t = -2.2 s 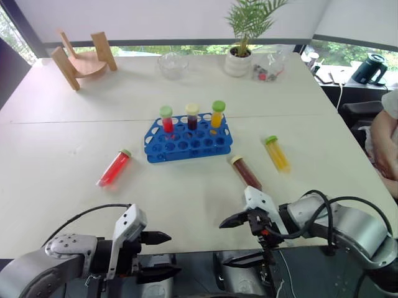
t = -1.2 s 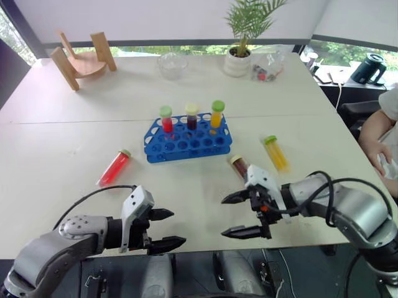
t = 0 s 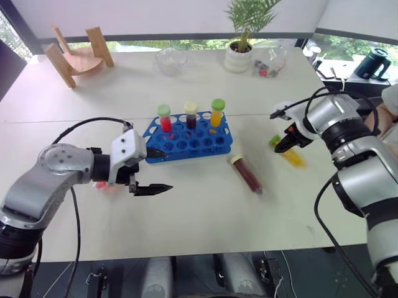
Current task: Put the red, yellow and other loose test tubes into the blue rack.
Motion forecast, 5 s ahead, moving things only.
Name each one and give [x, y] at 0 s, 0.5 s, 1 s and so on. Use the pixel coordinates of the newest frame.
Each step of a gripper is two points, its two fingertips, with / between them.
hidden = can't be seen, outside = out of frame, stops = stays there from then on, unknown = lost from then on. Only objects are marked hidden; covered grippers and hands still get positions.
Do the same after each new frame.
yellow test tube with green cap: [287, 152] [244, 134] [214, 120] [217, 124] [217, 131] [218, 135] [215, 135] [214, 135] hidden hidden hidden
brown test tube with cream cap: [247, 174] [247, 174] [246, 174] [245, 173] [245, 173] [244, 173] [231, 167] [205, 151] [180, 129] [179, 122] [182, 126]
left gripper: [168, 155]/[173, 187] [148, 155]/[155, 183] [133, 153]/[141, 179] [135, 152]/[143, 178] [139, 150]/[147, 177] [151, 153]/[157, 183] [159, 155]/[162, 189] [142, 141]/[149, 170] [126, 134]/[136, 159] [124, 141]/[134, 165] [127, 143]/[138, 166]
right gripper: [279, 144]/[275, 151] [242, 123]/[233, 130] [219, 108]/[205, 113] [224, 113]/[209, 117] [228, 115]/[210, 126] [244, 125]/[226, 144] [240, 146]/[229, 162] [209, 134]/[198, 148] [181, 115]/[168, 124] [182, 111]/[169, 117] [185, 116]/[172, 122]

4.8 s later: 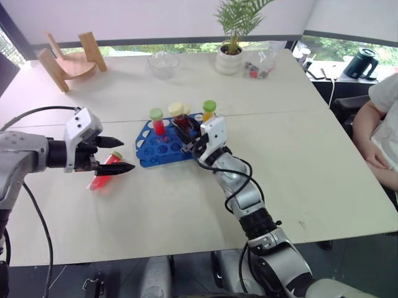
yellow test tube with green cap: hidden [215, 133] [215, 133] [215, 133] [215, 133] [215, 133] [220, 133] [224, 133] stops
brown test tube with cream cap: [182, 125] [183, 127] [186, 126] [186, 130] [187, 134] [187, 138] [192, 138] [196, 137] stops
red test tube with green cap: [106, 171] [106, 171] [106, 171] [106, 171] [106, 171] [106, 171] [111, 169] [122, 130] [155, 117] [162, 126] [168, 135]
left gripper: [124, 143]/[136, 166] [131, 143]/[142, 165] [132, 142]/[142, 164] [129, 146]/[136, 163] [124, 150]/[127, 160] [120, 154]/[119, 158] [121, 159]/[124, 167] [127, 122]/[131, 126] [152, 105]/[162, 110] [159, 112]/[171, 120] [165, 118]/[180, 130]
right gripper: [185, 115]/[172, 122] [186, 117]/[172, 123] [192, 117]/[178, 125] [191, 116]/[177, 128] [192, 114]/[179, 134] [193, 113]/[180, 139] [198, 179]/[202, 212] [209, 178]/[210, 207] [225, 143]/[220, 165] [226, 142]/[220, 163] [226, 140]/[221, 160]

